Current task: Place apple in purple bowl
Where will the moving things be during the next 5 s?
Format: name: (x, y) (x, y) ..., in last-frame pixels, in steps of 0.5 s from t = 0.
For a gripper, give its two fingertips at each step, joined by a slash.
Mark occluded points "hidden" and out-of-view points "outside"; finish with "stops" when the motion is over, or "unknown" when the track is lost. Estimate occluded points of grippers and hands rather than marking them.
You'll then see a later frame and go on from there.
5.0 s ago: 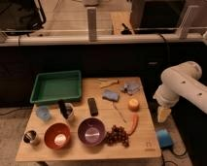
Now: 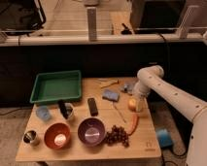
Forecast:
apple: (133, 104) (133, 104) (133, 104) (133, 103) (133, 102) (133, 101) (132, 101) (131, 101) (124, 95) (121, 93) (120, 93)
robot's right gripper: (136, 109)/(132, 91) (136, 108)/(131, 92) (135, 109)/(130, 92) (134, 108)/(130, 92) (133, 105)/(130, 93) (133, 103)/(130, 90) (132, 100)/(130, 92) (133, 105)/(129, 88) (132, 106)/(127, 90) (127, 103)/(122, 87) (126, 102)/(121, 86)

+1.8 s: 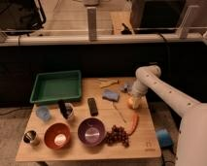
apple: (133, 103) (133, 101) (132, 101) (132, 102) (127, 97) (122, 94) (120, 93) stops
blue sponge: (111, 96) (111, 96) (111, 96) (111, 96) (110, 96) (108, 96) stops
robot's right gripper: (133, 105)/(130, 93) (133, 106)/(130, 91) (132, 99)/(131, 92) (132, 103)/(129, 90) (133, 106)/(129, 89) (129, 104)/(124, 88) (127, 102)/(122, 86) (125, 101)/(119, 85) (123, 100)/(117, 85) (121, 97)/(118, 91) (120, 95)/(119, 93)

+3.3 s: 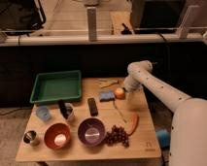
apple: (120, 93) (120, 94) (120, 94) (120, 95) (120, 95) (120, 96) (120, 96) (120, 97) stops
robot's right gripper: (126, 102)/(121, 85) (124, 100)/(118, 85) (122, 98)/(118, 89) (120, 95)/(119, 93) (120, 95)/(119, 93) (120, 93)/(119, 92) (120, 95)/(117, 89) (122, 98)/(115, 83) (121, 99)/(113, 83) (120, 99)/(111, 84) (120, 100)/(111, 85)

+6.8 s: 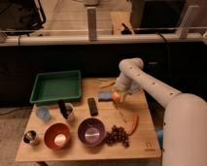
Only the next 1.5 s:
apple: (118, 97) (110, 105) (102, 114) (94, 122)
robot's right gripper: (116, 96)/(115, 96) (109, 108)/(108, 107) (94, 120)/(93, 119) (94, 122)/(91, 121)

